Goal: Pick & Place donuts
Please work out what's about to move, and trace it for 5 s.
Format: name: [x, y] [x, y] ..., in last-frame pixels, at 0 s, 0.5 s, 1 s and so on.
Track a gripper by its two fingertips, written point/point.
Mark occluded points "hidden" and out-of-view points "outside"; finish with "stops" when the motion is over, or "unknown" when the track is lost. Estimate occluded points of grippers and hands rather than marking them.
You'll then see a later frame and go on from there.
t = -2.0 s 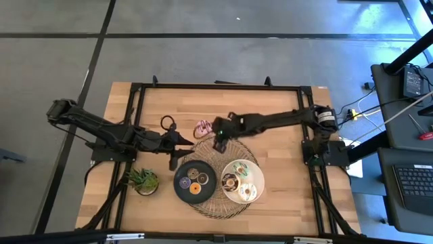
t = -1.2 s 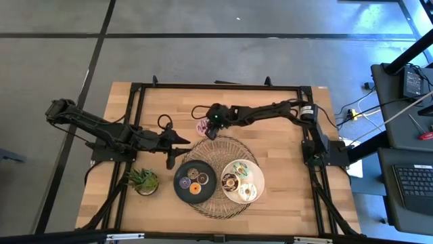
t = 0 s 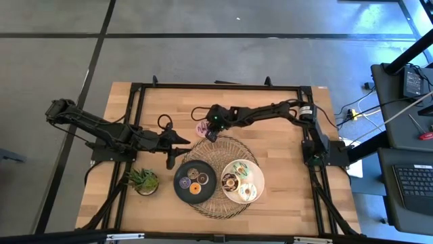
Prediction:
pink striped donut: [204, 129] [219, 138] [244, 163] [249, 178] [252, 178] stops
robot's left gripper: [191, 143]/[191, 149] [191, 143]/[191, 149] [191, 143]/[191, 149] [191, 139]/[192, 146] [190, 139]/[192, 145] [190, 139]/[192, 145] [190, 139]/[192, 145] [191, 139]/[192, 146] [189, 145]/[188, 152] [177, 141]/[176, 148] [167, 140]/[164, 146]
robot's right gripper: [208, 129]/[209, 127] [222, 134]/[222, 134] [251, 160]/[251, 159] [254, 175]/[254, 174] [257, 175]/[257, 175] [257, 174]/[257, 173] [257, 176]/[258, 171] [261, 172]/[261, 167] [261, 157]/[261, 151] [264, 152]/[264, 146] [270, 149]/[269, 143]

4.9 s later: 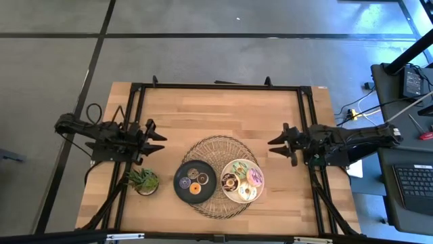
robot's right gripper: [268, 150]/[268, 144] [274, 148]/[273, 142] [276, 142]/[275, 136] [272, 133]/[273, 127] stops

